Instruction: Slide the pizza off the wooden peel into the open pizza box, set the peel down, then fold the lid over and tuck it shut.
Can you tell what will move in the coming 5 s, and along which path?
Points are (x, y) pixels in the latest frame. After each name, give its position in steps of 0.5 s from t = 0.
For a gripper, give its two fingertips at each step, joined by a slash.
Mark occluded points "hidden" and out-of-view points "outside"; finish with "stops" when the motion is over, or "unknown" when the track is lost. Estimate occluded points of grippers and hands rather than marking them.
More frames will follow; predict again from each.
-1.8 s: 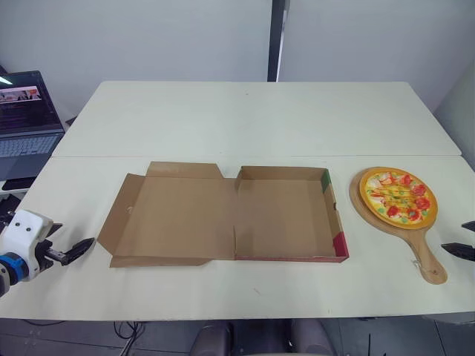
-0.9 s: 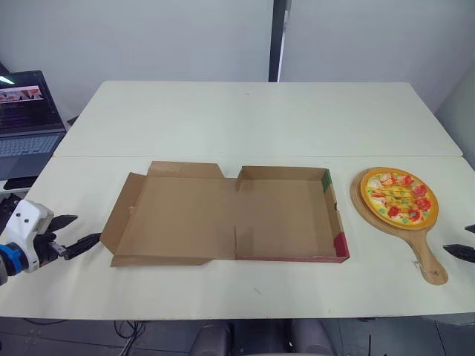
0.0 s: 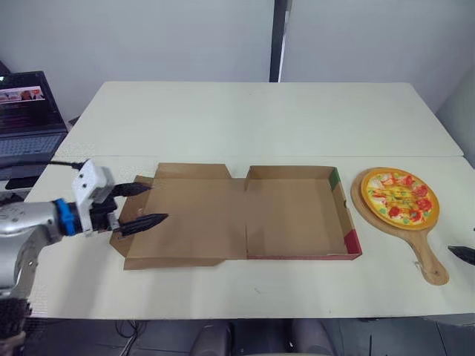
toy pizza: (399, 198) (404, 200) (400, 198) (397, 197) (390, 190) (405, 171) (390, 136) (332, 154) (322, 164) (316, 173) (315, 180)
wooden pizza peel: (397, 211) (401, 214) (397, 211) (395, 210) (388, 203) (402, 185) (389, 150) (336, 166) (328, 174) (323, 182) (322, 187)
left gripper: (153, 186)/(168, 215) (218, 174)/(222, 214) (261, 180)/(258, 228) (271, 179)/(267, 227) (269, 174)/(268, 220) (246, 165)/(249, 208) (225, 182)/(229, 224) (217, 197)/(222, 240) stops
right gripper: (473, 229)/(448, 247) (462, 237)/(435, 255) (435, 243)/(406, 252) (424, 237)/(405, 242) (419, 233)/(403, 237) (430, 217)/(414, 221) (428, 180)/(413, 188) (385, 179)/(376, 194) (377, 182)/(370, 197) (373, 185)/(367, 201) (373, 187)/(369, 203)

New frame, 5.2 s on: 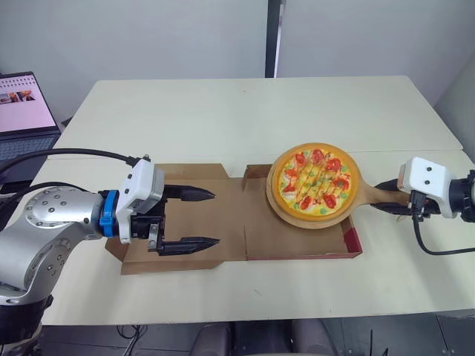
toy pizza: (315, 182) (321, 176) (324, 174) (311, 190) (297, 206) (284, 222) stops
wooden pizza peel: (323, 189) (328, 183) (332, 180) (358, 168) (385, 155) (412, 142) (429, 179) (425, 192) (421, 204) (420, 207) (423, 209)
left gripper: (215, 196)/(220, 240) (223, 198)/(226, 243) (225, 196)/(227, 241) (228, 195)/(230, 240) (230, 194)/(234, 239) (233, 193)/(237, 237) (244, 182)/(249, 227) (249, 179)/(254, 223) (254, 175)/(259, 219) (222, 167)/(237, 203) (165, 185)/(192, 206)
right gripper: (373, 187)/(370, 204) (379, 181)/(376, 197) (381, 179)/(379, 195) (408, 175)/(402, 189) (435, 170)/(425, 184) (462, 166)/(448, 178) (461, 214)/(445, 219) (464, 220)/(441, 228) (466, 226)/(436, 236) (419, 182)/(394, 205) (345, 165)/(336, 198)

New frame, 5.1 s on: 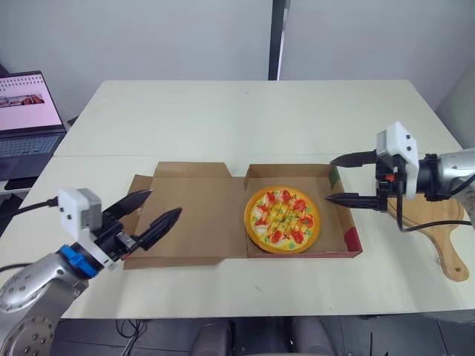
toy pizza: (282, 220) (282, 220) (282, 220) (282, 220) (284, 220) (283, 217) (279, 214) (273, 214) (268, 214) (261, 215) (254, 217)
cardboard pizza box: (236, 214) (236, 214) (236, 214) (236, 214) (237, 212) (236, 203) (233, 192) (236, 184) (242, 179) (250, 181) (258, 184)
left gripper: (153, 190)/(182, 208) (132, 245)/(139, 240) (142, 267)/(145, 258) (147, 265)/(146, 242) (154, 259)/(153, 252) (154, 236)/(152, 232) (149, 210)/(148, 205) (154, 186)/(154, 182) (164, 161)/(165, 157) (181, 147)/(182, 143) (199, 135)/(200, 132)
right gripper: (330, 163)/(324, 198) (298, 169)/(298, 205) (281, 167)/(284, 205) (280, 165)/(282, 203) (280, 165)/(282, 204) (289, 161)/(285, 197) (320, 156)/(321, 186) (336, 167)/(342, 187) (336, 187)/(340, 194) (330, 206)/(333, 211) (322, 226)/(324, 230)

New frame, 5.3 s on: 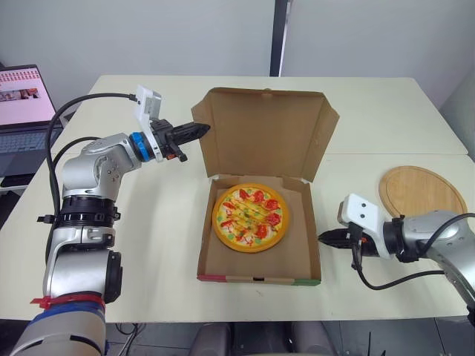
toy pizza: (251, 217) (251, 217) (250, 216) (254, 208) (259, 202) (260, 202) (258, 203) (255, 205) (254, 208) stops
wooden pizza peel: (427, 212) (427, 211) (425, 209) (424, 207) (423, 206) stops
cardboard pizza box: (262, 185) (262, 184) (263, 183) (268, 172) (274, 165) (275, 171) (271, 179) (267, 190) (266, 204) (266, 213) (268, 215)
left gripper: (209, 129)/(210, 126) (209, 128)/(211, 125) (210, 126)/(211, 123) (219, 114)/(221, 111) (226, 109)/(228, 106) (226, 119)/(227, 116) (221, 130)/(222, 127) (212, 147)/(214, 144) (208, 169)/(208, 165) (206, 184)/(205, 179) (208, 186)/(207, 182)
right gripper: (318, 237)/(319, 240) (325, 190)/(324, 195) (320, 150)/(321, 154) (325, 121)/(327, 125) (331, 117)/(333, 120) (331, 129)/(332, 133) (326, 141)/(328, 145) (323, 155)/(324, 158) (320, 191)/(322, 195) (327, 206)/(327, 210) (354, 177)/(349, 183)

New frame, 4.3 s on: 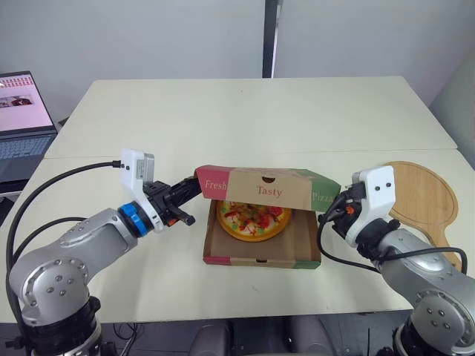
left gripper: (206, 183)/(205, 179) (207, 185)/(206, 181) (209, 188)/(208, 183) (195, 185)/(190, 180) (169, 179)/(159, 174) (242, 194)/(244, 191) (250, 200)/(252, 198) (252, 205)/(254, 202) (253, 217)/(255, 215) (254, 223)/(256, 221) (256, 223)/(258, 221)
right gripper: (318, 215)/(320, 219) (345, 187)/(342, 192) (372, 158)/(364, 165) (325, 160)/(324, 163) (307, 175)/(307, 178) (301, 188)/(301, 191) (348, 211)/(349, 214) (331, 220)/(332, 223) (339, 228)/(340, 231) (335, 231)/(336, 239) (317, 229)/(315, 251)

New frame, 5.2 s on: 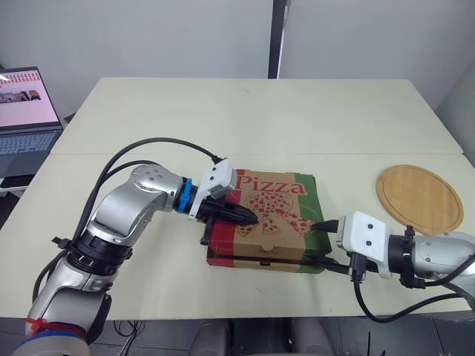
left gripper: (257, 222)/(259, 220) (259, 232)/(261, 230) (258, 233)/(261, 231) (257, 234)/(260, 231) (256, 233)/(259, 231) (256, 232)/(258, 230) (255, 232)/(258, 229) (253, 229)/(255, 227) (238, 221)/(240, 219) (215, 232)/(216, 229) (212, 232)/(214, 228)
right gripper: (310, 226)/(305, 256) (311, 232)/(305, 260) (312, 225)/(308, 242) (309, 233)/(308, 240) (326, 244)/(326, 247) (327, 250)/(328, 253) (324, 252)/(324, 256) (327, 229)/(327, 232) (280, 229)/(280, 232) stops

